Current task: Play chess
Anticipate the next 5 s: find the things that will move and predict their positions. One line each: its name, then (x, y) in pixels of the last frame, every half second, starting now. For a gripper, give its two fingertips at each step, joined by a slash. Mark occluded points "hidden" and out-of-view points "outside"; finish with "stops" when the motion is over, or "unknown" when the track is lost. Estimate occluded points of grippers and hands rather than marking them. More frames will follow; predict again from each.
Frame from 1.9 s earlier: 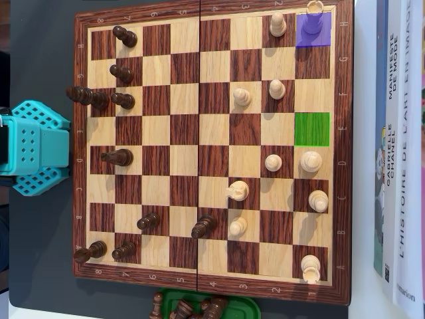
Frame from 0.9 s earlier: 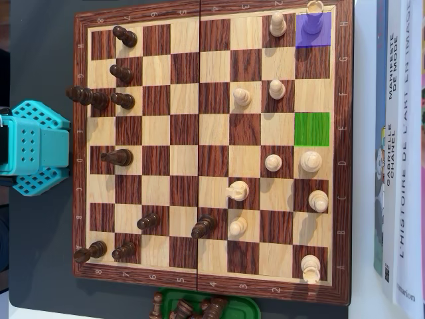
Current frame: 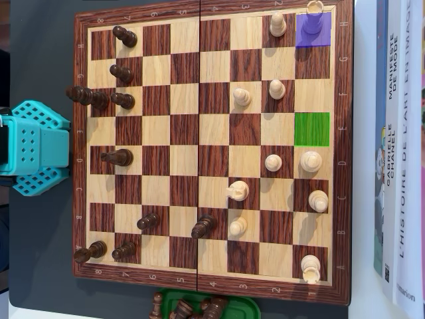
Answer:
gripper: outside outside outside outside outside outside outside (98, 114)/(95, 138) (127, 105)/(127, 125) (122, 111)/(122, 129) (126, 113)/(126, 131)

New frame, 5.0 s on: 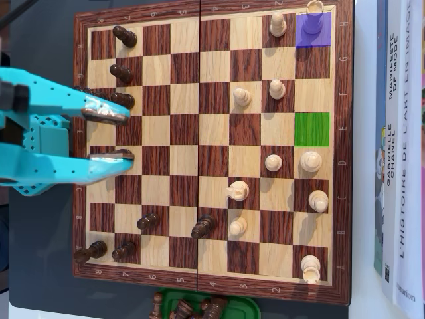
gripper: (126, 113)/(126, 131) (127, 102)/(128, 120) (142, 57)/(145, 74) (156, 14)/(162, 27) outside/(214, 4) outside outside outside/(317, 3) outside/(321, 3) outside/(316, 1) outside/(314, 4)

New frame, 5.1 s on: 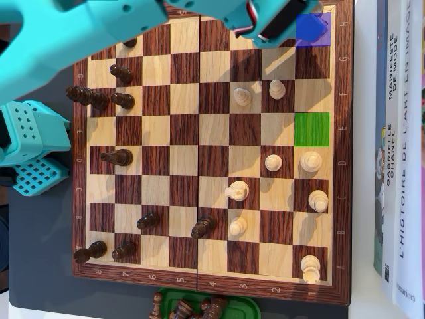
white rook: (313, 19) (313, 19) hidden hidden hidden hidden hidden (327, 45) (324, 76) (321, 106) hidden
gripper: outside/(317, 5) outside outside/(325, 3) outside/(323, 7) outside/(324, 5) outside outside (339, 36)/(340, 38) (335, 68)/(336, 69) (328, 99)/(328, 101) (324, 113)/(324, 115)

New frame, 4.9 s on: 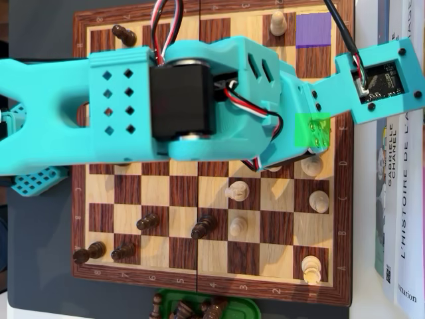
gripper: (324, 113)/(324, 115) (323, 106)/(323, 108) (314, 105)/(314, 107) (318, 104)/(318, 105) (318, 107)/(318, 108) (319, 106)/(320, 111) (319, 106)/(321, 116) (319, 104)/(321, 114) (328, 94)/(330, 105) (325, 84)/(328, 96) (245, 112)/(247, 126)

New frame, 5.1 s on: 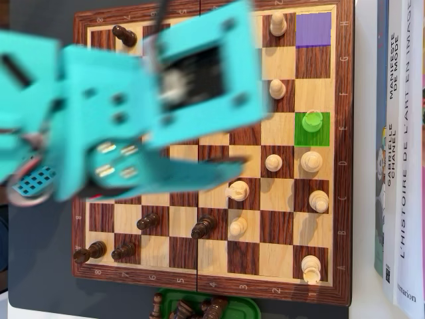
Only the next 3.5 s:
gripper: (222, 125)/(222, 140) (137, 162)/(135, 176) (103, 142)/(99, 160) outside outside outside stops

